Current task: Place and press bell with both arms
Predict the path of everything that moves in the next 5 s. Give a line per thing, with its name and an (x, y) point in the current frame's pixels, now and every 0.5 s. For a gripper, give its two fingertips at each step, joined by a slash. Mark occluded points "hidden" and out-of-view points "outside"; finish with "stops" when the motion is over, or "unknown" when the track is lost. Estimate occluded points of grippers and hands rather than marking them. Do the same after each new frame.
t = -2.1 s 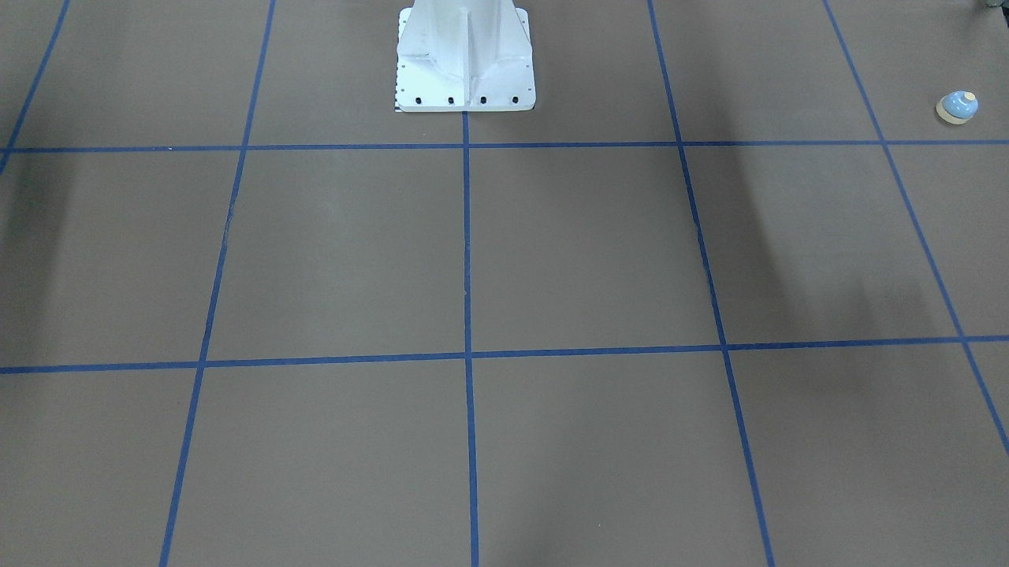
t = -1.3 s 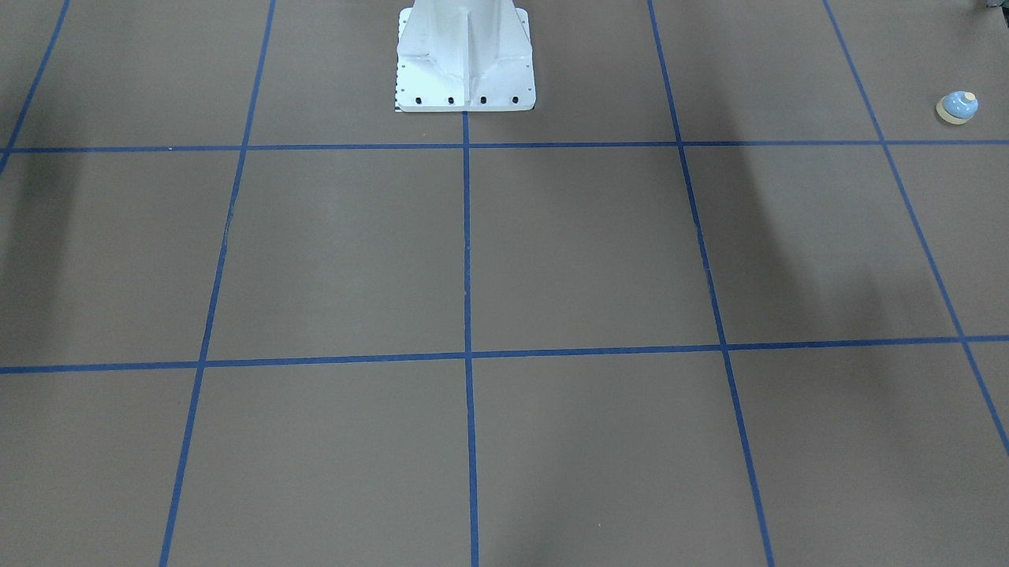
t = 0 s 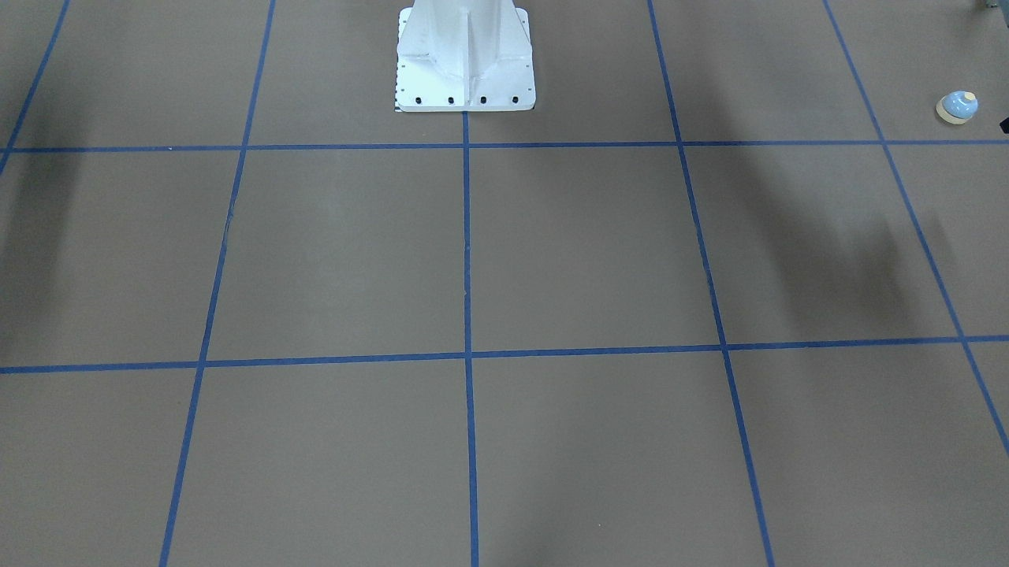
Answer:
robot's left gripper: outside/(1003, 129) outside/(983, 104) (1007, 89)/(974, 99) (995, 95)/(966, 107) (985, 94)/(960, 108) (977, 95)/(956, 108) (975, 95)/(955, 109) (974, 100)/(955, 113) stops

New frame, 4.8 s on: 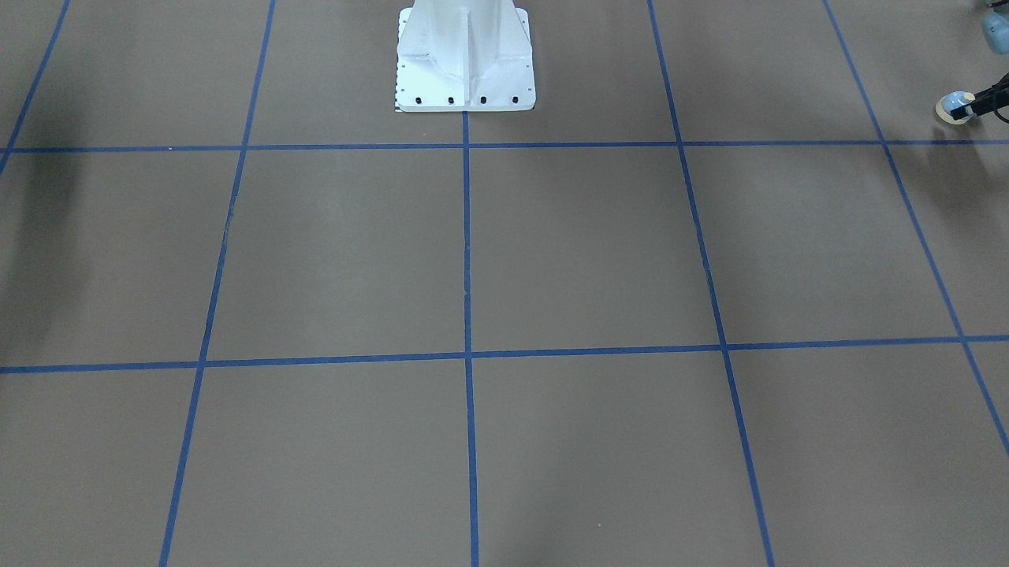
small blue bell with cream base: (957, 107) (955, 109) (953, 111) (954, 117) (955, 126) (897, 165) (838, 204) (749, 224) (627, 221) (543, 233) (476, 248)
robot's left gripper: (969, 104)/(952, 116) (968, 104)/(952, 116) (964, 108)/(951, 117) (964, 116)/(952, 124) (969, 124)/(956, 133) (954, 157)/(937, 165) (879, 207)/(856, 214) (767, 229)/(739, 235) (644, 222)/(610, 226) (552, 231)/(516, 234) (497, 248)/(461, 251)

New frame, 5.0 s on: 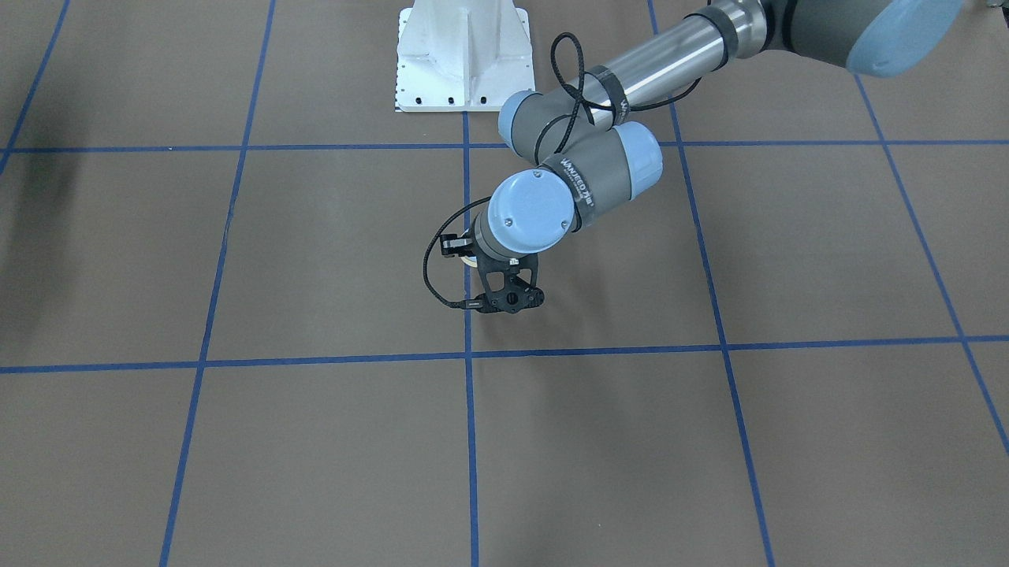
robot's left gripper: (500, 246)/(464, 249) (485, 256)/(450, 260) (482, 254)/(447, 257) (484, 253)/(443, 257) (485, 252)/(438, 256) (578, 244)/(526, 246) (720, 230)/(670, 225) (793, 223)/(742, 216) (810, 222)/(759, 216) stops
robot's right gripper: outside outside outside outside outside (11, 250)/outside (201, 259)/(141, 266) (419, 221)/(378, 222) (468, 233)/(468, 233) (473, 234)/(473, 234) (476, 238)/(476, 238)

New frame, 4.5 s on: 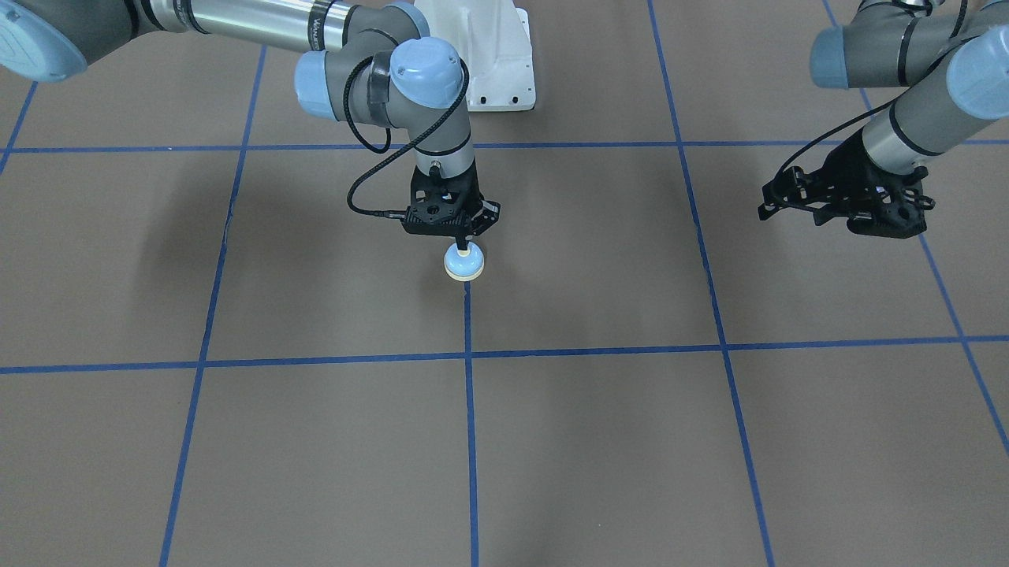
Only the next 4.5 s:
robot's left gripper: (813, 222)/(762, 216) (813, 221)/(762, 215) (813, 220)/(762, 214) (831, 219)/(778, 211) (896, 209)/(841, 197) (968, 178)/(911, 164) outside/(962, 143) outside/(991, 137) stops
robot's right gripper: (473, 234)/(473, 234) (476, 239)/(476, 239) (469, 232)/(469, 232) (372, 232)/(372, 232) (143, 248)/(141, 248) outside outside outside outside outside

